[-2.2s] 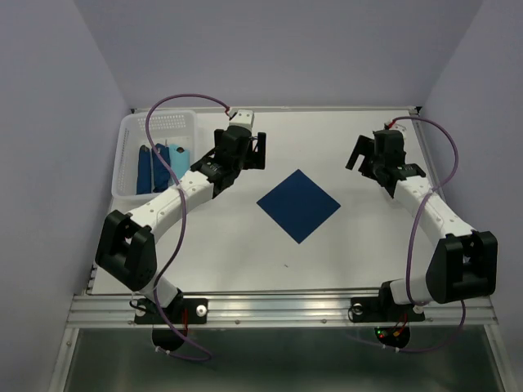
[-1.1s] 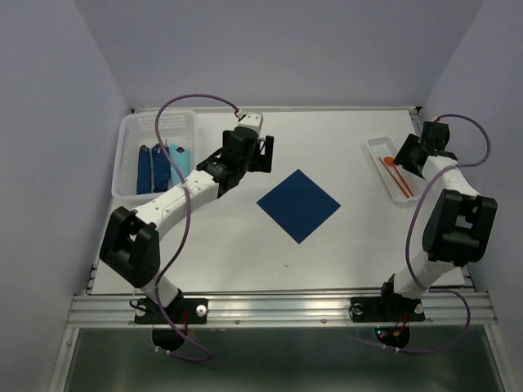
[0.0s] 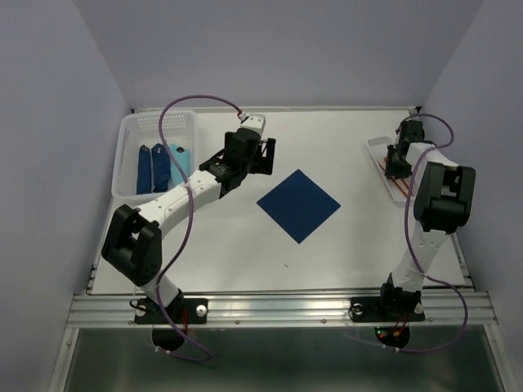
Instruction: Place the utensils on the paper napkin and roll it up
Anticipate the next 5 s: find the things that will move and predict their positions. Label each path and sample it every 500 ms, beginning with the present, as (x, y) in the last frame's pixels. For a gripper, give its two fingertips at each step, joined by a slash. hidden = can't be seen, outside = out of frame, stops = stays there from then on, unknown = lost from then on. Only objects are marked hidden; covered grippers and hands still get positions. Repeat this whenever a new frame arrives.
orange chopstick: (394, 177) (392, 170) (388, 166) (375, 153) (327, 179) (298, 196) (298, 200) stops
robot's right gripper: (390, 176)/(398, 177) (394, 176)/(396, 176) (391, 166)/(392, 166) (376, 151)/(376, 151) (312, 182)/(313, 182) (299, 195)/(300, 195) (299, 198)/(300, 198) (297, 199)/(301, 199) (299, 188)/(309, 189) (385, 157)/(394, 162) (395, 156)/(403, 161)

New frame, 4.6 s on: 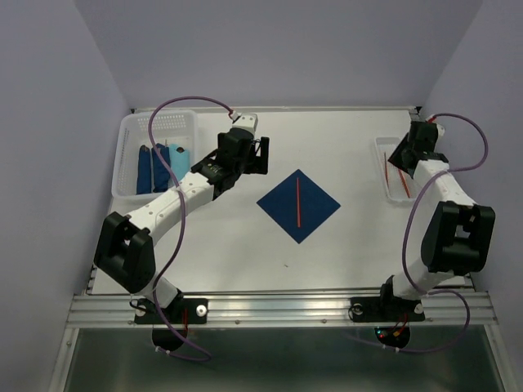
orange chopstick: (387, 176) (387, 175) (387, 175) (389, 172) (390, 163) (367, 164) (325, 186) (303, 202) stops
robot's right gripper: (395, 159)/(405, 164) (392, 158)/(400, 162) (387, 164)/(394, 168) (391, 170)/(394, 171) (391, 166)/(391, 166) (378, 148)/(378, 148) (317, 184)/(317, 184) (303, 198)/(303, 198) (302, 194)/(303, 194) (299, 195)/(305, 196) (309, 180)/(319, 181)

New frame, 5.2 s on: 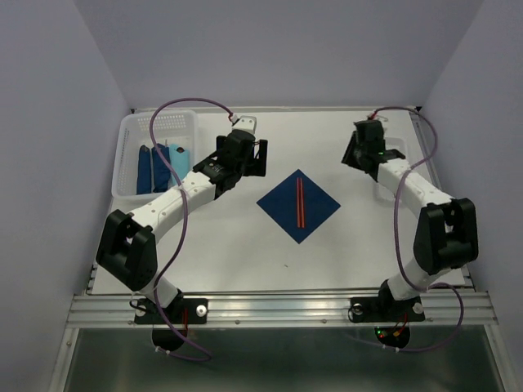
orange plastic spoon: hidden (392, 175) (392, 173) (390, 171) (368, 145) (297, 189) (294, 191) (294, 191) (294, 192) stops
robot's right gripper: (350, 157)/(359, 160) (395, 170)/(405, 174) (392, 177)/(400, 180) (391, 174)/(393, 175) (365, 148)/(367, 148) (299, 191)/(300, 191) (295, 193)/(296, 193) (295, 193)/(296, 193) (295, 195)/(297, 195) stops

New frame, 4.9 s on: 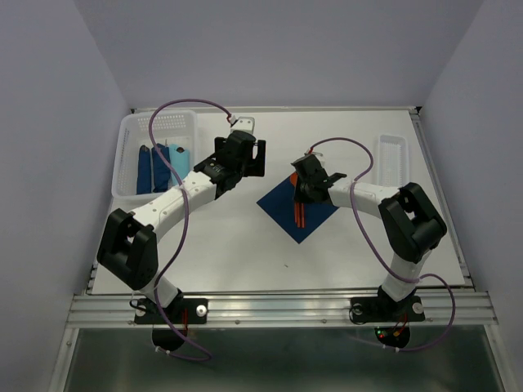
dark blue paper napkin: (298, 206) (298, 206) (298, 206) (298, 203) (298, 197) (298, 194) (298, 194) (298, 194) (298, 193) stops
orange chopstick: (298, 203) (298, 203) (298, 203) (298, 200) (299, 195) (299, 193) (299, 193) (299, 193) (298, 192) stops
orange chopstick: (302, 203) (302, 203) (302, 203) (302, 200) (302, 194) (302, 192) (302, 192) (302, 192) (301, 191) stops
orange plastic spoon: (295, 195) (293, 197) (293, 197) (293, 195) (293, 190) (293, 188) stops
robot's left gripper: (231, 160)/(259, 163) (233, 160)/(261, 164) (262, 174)/(279, 177) (277, 183)/(277, 183) (276, 185)/(276, 185) (273, 192)/(273, 192) stops
robot's right gripper: (296, 197)/(299, 197) (296, 194)/(303, 195) (311, 202)/(318, 203) (325, 201)/(325, 201) (323, 186)/(323, 186) (309, 205)/(315, 205) (309, 227)/(317, 227) (313, 225)/(316, 225) (313, 223)/(313, 223) (312, 220)/(312, 220) (313, 217)/(313, 217)

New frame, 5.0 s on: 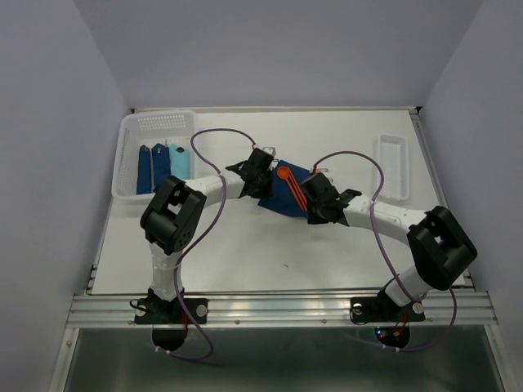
robot's right gripper: (313, 217)/(313, 217) (309, 209)/(309, 209) (312, 221)/(317, 220) (311, 221)/(318, 220) (312, 222)/(312, 222) (308, 214)/(308, 214) (304, 204)/(304, 204) (302, 200)/(302, 200) stops

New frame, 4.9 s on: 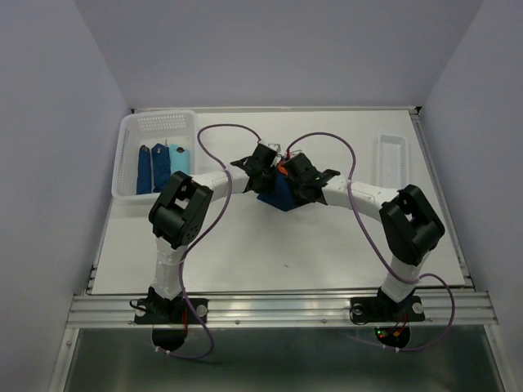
robot's left gripper: (274, 190)/(274, 190) (274, 188)/(274, 188) (273, 191)/(273, 191) (279, 195)/(279, 195) (289, 197)/(289, 197) (294, 196)/(294, 196) (293, 199)/(293, 199) stops
robot's right gripper: (299, 198)/(299, 198) (299, 199)/(299, 199) (299, 199)/(299, 199) (299, 198)/(299, 198) (298, 196)/(298, 196) (299, 196)/(299, 196) (296, 195)/(300, 194) (300, 182)/(306, 180) (301, 186)/(301, 186) (299, 188)/(299, 188) (297, 186)/(297, 186)

